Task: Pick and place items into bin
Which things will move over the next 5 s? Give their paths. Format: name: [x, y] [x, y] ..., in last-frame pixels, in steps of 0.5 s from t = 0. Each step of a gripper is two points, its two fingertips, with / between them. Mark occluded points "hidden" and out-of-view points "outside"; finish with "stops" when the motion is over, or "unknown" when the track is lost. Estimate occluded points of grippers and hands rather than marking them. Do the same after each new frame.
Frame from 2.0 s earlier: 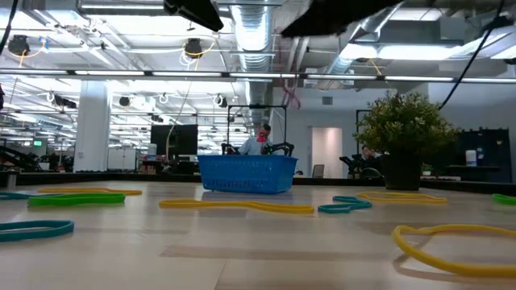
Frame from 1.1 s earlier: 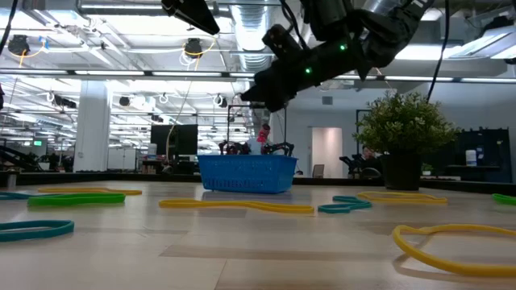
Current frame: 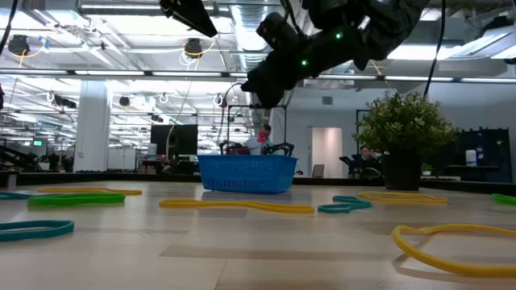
red rubber band: [238, 124] [239, 129] [241, 134] [244, 137] [238, 139] [238, 156] hidden hidden hidden hidden hidden
robot's left gripper: [213, 36]/[215, 35] [213, 36]/[215, 35] [213, 36]/[215, 35] [213, 36]/[215, 35] [205, 44]/[207, 43] [199, 50]/[200, 47] [199, 50]/[200, 47] [197, 87]/[198, 84] [158, 140]/[158, 139] [134, 176]/[133, 176] [130, 185]/[126, 186]
robot's right gripper: [244, 86]/[244, 86] [241, 95]/[241, 95] [242, 102]/[242, 102] [242, 105]/[244, 105] [237, 104]/[242, 104] [241, 120]/[247, 120] [234, 102]/[242, 104] [237, 42]/[239, 53] [269, 12]/[262, 39] [279, 17]/[266, 47] [273, 37]/[263, 63]

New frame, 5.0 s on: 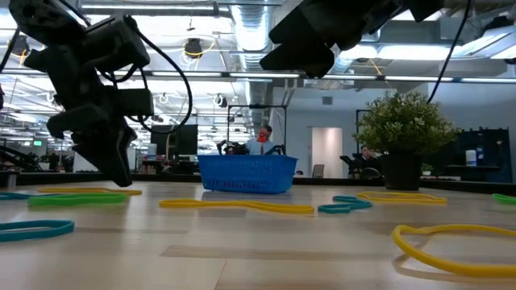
yellow rubber band: [89, 191] [89, 191] [132, 172] [174, 153] [216, 134] [230, 125] [239, 128] [242, 146] [245, 165] hidden hidden
robot's left gripper: [130, 185]/[126, 186] [124, 192]/[121, 193] [123, 192]/[123, 192] [151, 163]/[151, 163] [220, 73]/[220, 73] [228, 49]/[228, 49] [247, 110]/[247, 110] [247, 155]/[247, 155] [252, 152]/[252, 155] [252, 103]/[251, 101] [210, 57]/[208, 58]
robot's right gripper: [273, 37]/[263, 63] [272, 38]/[263, 63] [272, 38]/[263, 64] [272, 38]/[263, 64] [272, 38]/[263, 64] [272, 38]/[263, 64] [285, 60]/[277, 85] [291, 68]/[282, 91] [291, 68]/[282, 91] [297, 76]/[288, 98] [290, 172]/[284, 179]

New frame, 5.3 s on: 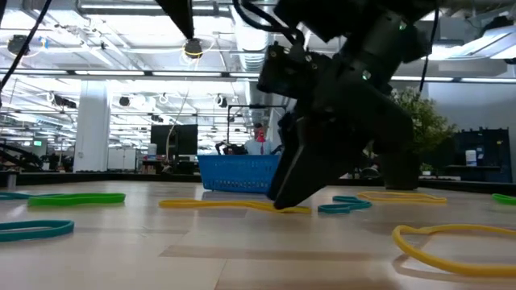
yellow rubber band: [235, 206] [233, 204] [234, 198] [262, 160] [270, 117] [266, 119] [257, 146] [253, 165] hidden hidden hidden
robot's left gripper: [191, 36]/[190, 39] [179, 7]/[179, 7] outside outside outside outside outside outside outside [181, 1]/[182, 1] [180, 1]/[182, 2]
robot's right gripper: [277, 208]/[270, 198] [279, 214]/[274, 209] [277, 205]/[277, 205] [273, 97]/[273, 97] [261, 52]/[261, 52] [265, 73]/[265, 73] [258, 116]/[258, 116] [256, 136]/[256, 136] [255, 143]/[259, 143] [285, 66]/[287, 73] [391, 109]/[383, 111]

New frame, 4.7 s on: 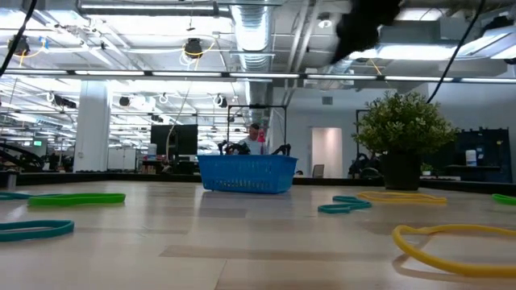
yellow rubber band: [401, 197] [401, 197] [401, 197] [401, 197] [398, 197] [393, 197] [373, 169] [291, 122] [271, 119] [261, 143] [258, 160]
robot's left gripper: [181, 1]/[182, 2] [178, 3]/[179, 4] [177, 4]/[179, 4] [178, 4]/[179, 4] [178, 4]/[179, 4] [178, 4]/[179, 4] [175, 10]/[176, 10] stops
robot's right gripper: [339, 56]/[335, 64] [412, 144]/[403, 144] [393, 179]/[388, 178] [404, 209]/[397, 206] [402, 210]/[401, 210] [380, 191]/[380, 191] [345, 131]/[345, 131] [280, 64]/[280, 64] [270, 59]/[270, 59] [254, 107]/[254, 107] [256, 133]/[258, 132]

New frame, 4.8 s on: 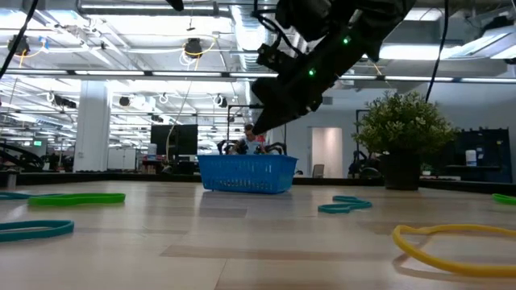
yellow rubber band: [461, 250] [461, 250] [461, 250] [461, 250] [461, 250] [461, 250] [459, 248] [442, 221] [388, 175] [282, 108] [259, 110]
robot's left gripper: [178, 11]/[179, 12] [178, 11]/[179, 12] [182, 8]/[184, 10] outside outside outside outside outside outside outside outside
robot's right gripper: [255, 130]/[255, 130] [253, 131]/[260, 129] [327, 17]/[318, 34] [434, 75]/[416, 96] [484, 192]/[466, 197] [480, 230]/[466, 227] [468, 229]/[466, 229] [454, 222]/[454, 222] [290, 42]/[290, 42] [242, 30]/[242, 30] [247, 72]/[247, 72]

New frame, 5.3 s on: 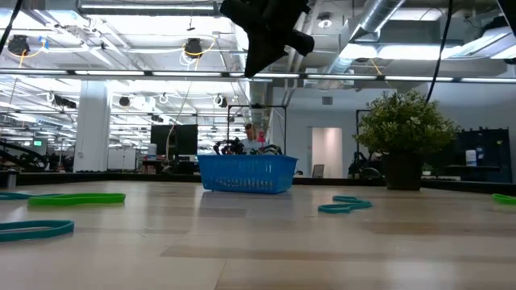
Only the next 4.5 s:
yellow rubber band: [258, 121] [259, 140] hidden hidden hidden hidden hidden hidden hidden hidden
robot's left gripper: outside outside outside outside outside [149, 24]/[146, 23] [180, 64]/[180, 60] [125, 149]/[121, 144] [62, 191]/[56, 190] [65, 194]/[57, 194]
robot's right gripper: [249, 75]/[249, 75] [256, 97]/[256, 97] [259, 116]/[264, 116] [239, 90]/[248, 94] outside outside outside outside outside outside

